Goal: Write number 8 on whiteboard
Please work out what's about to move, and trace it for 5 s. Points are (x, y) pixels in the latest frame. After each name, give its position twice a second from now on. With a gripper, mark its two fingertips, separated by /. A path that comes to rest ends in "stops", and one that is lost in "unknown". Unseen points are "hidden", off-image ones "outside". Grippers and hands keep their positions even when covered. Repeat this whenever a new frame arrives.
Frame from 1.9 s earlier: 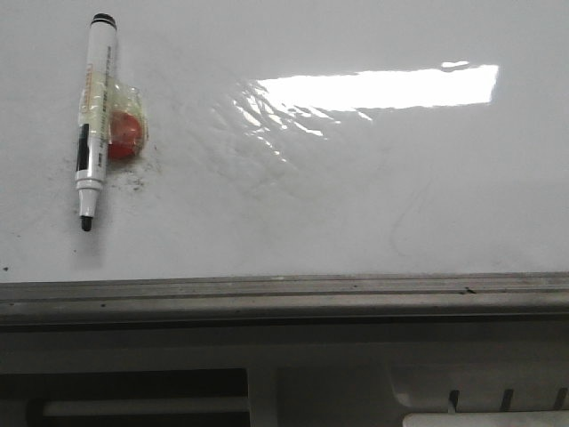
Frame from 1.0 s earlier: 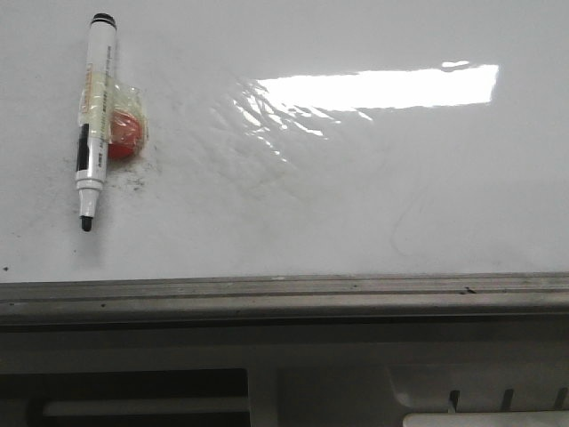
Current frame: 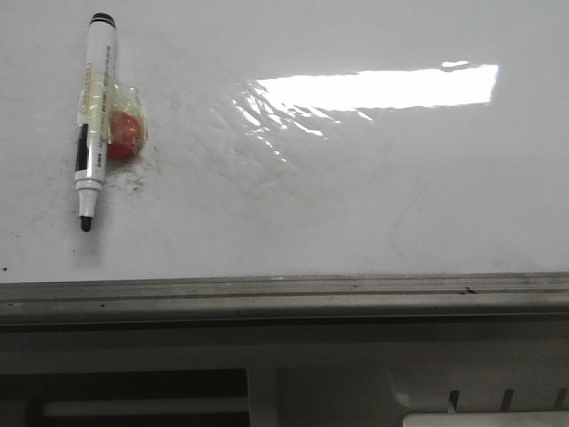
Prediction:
white marker with taped red magnet: (101, 123) (101, 123) (101, 123) (101, 123) (101, 123) (101, 123) (109, 120) (182, 109) (241, 105) (247, 113) (229, 133)
left gripper: outside outside outside outside outside (124, 148)/(71, 151) (119, 167)/(85, 158) (169, 177)/(141, 155) (212, 188)/(184, 155) (216, 197)/(190, 160) (206, 214)/(180, 176)
right gripper: outside outside outside outside outside outside outside outside outside (283, 83)/(340, 86) (217, 96)/(272, 101)

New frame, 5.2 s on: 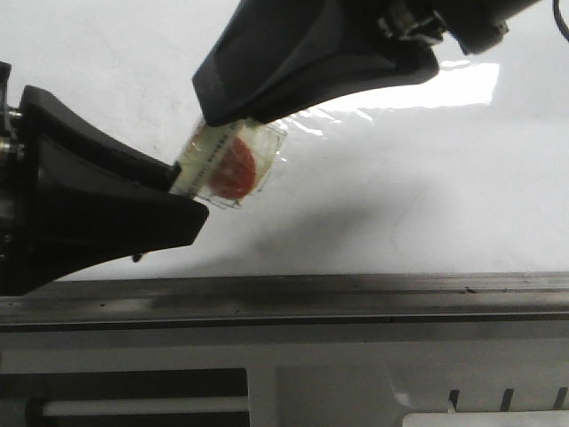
white marker with taped red magnet: (219, 145) (233, 120) (251, 86) (259, 55) (227, 36) (195, 18) (199, 44) (231, 89) (212, 101) (140, 132) (103, 150)
left gripper: (200, 225)/(173, 187) (52, 141)/(28, 105) outside outside outside outside outside (252, 180)/(197, 142) (225, 163)/(181, 142) (159, 175)/(119, 164) (116, 166)/(72, 166)
right gripper: (202, 105)/(256, 110) (220, 86)/(267, 91) (243, 47)/(285, 53) (261, 16)/(300, 23) outside outside outside (218, 41)/(277, 43) (205, 42)/(277, 55) (198, 49)/(282, 68) (208, 48)/(280, 65)

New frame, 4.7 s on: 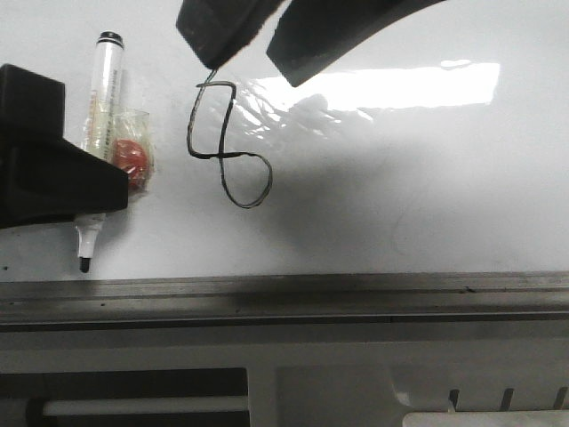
left gripper: (125, 189)/(85, 178) (109, 150)/(63, 157) (93, 110)/(41, 137) (84, 86)/(28, 125) outside outside outside outside outside outside outside
right gripper: (199, 52)/(284, 72) (214, 45)/(277, 61) (229, 37)/(270, 49) (238, 33)/(266, 43) outside outside outside outside outside outside outside

